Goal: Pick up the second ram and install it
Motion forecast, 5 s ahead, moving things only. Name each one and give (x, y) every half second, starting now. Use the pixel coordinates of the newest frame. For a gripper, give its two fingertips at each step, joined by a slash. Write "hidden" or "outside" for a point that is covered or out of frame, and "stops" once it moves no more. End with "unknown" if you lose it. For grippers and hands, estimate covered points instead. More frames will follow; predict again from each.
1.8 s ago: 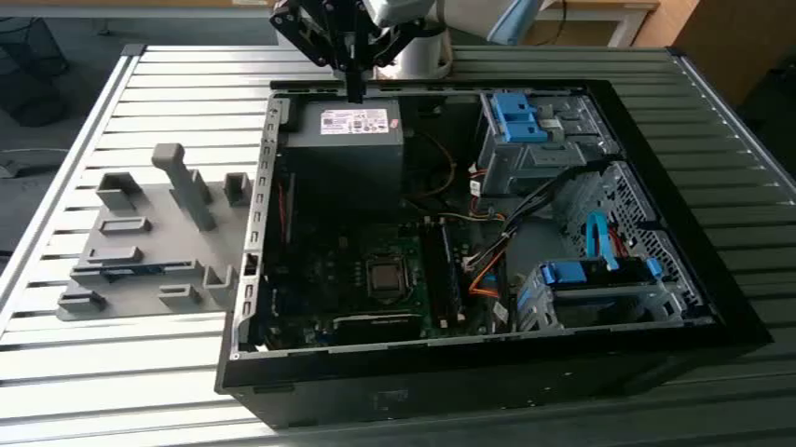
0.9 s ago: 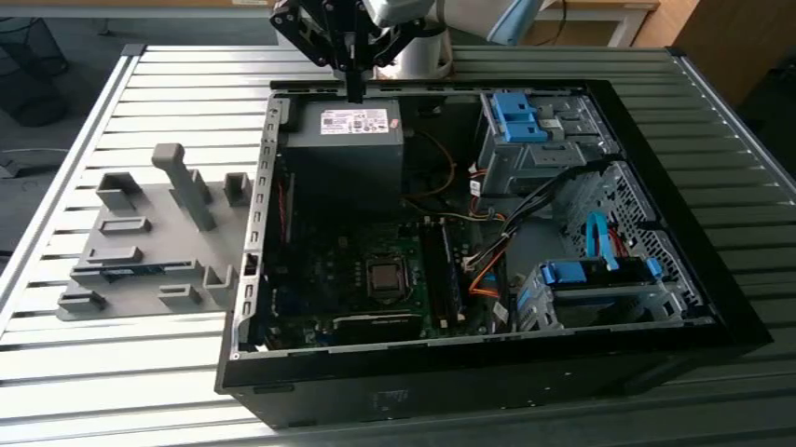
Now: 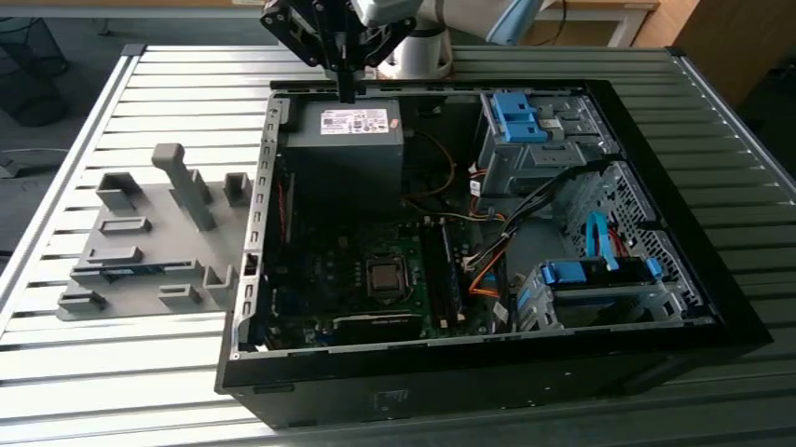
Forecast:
gripper: (349, 99)/(349, 99) (345, 99)/(344, 99) (342, 99)/(341, 99) (338, 100)/(338, 100) (335, 100)/(335, 100) (332, 100)/(332, 100) (329, 100)/(328, 100) (325, 100)/(325, 100) (321, 100)/(321, 100) (318, 101)/(317, 101) (315, 101)/(314, 101)

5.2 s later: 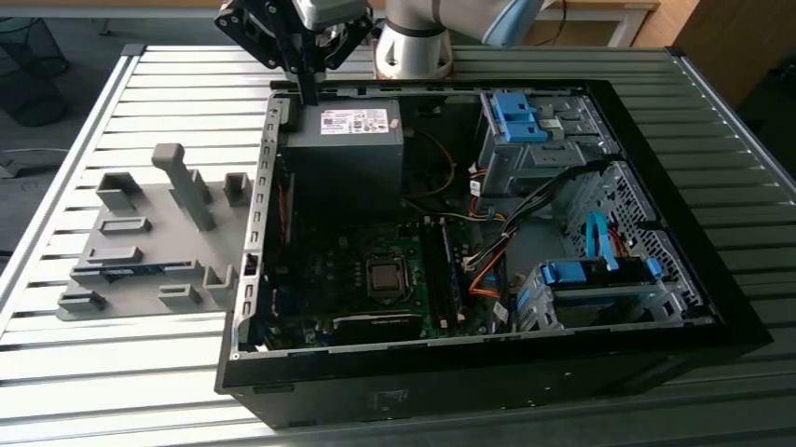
gripper: (313, 101)/(313, 101) (307, 101)/(306, 101) (299, 101)/(298, 101) (292, 102)/(291, 102) (284, 102)/(284, 102) (277, 102)/(277, 102) (269, 102)/(269, 102) (261, 103)/(260, 103) (252, 103)/(251, 103) (242, 103)/(241, 103) (231, 103)/(230, 103)

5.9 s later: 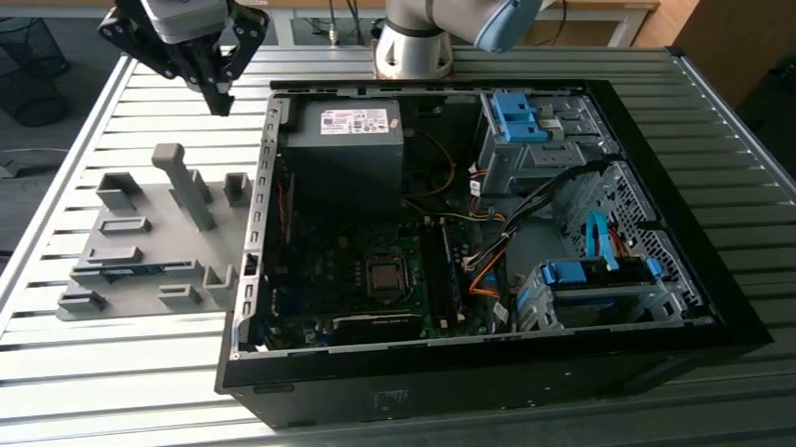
gripper: (226, 109)/(225, 108) (213, 115)/(212, 115) (188, 117)/(188, 117) (164, 117)/(163, 117) (139, 118)/(138, 118) (118, 120)/(117, 120) (100, 127)/(99, 127) (81, 133)/(81, 133) (74, 135)/(73, 135) stops

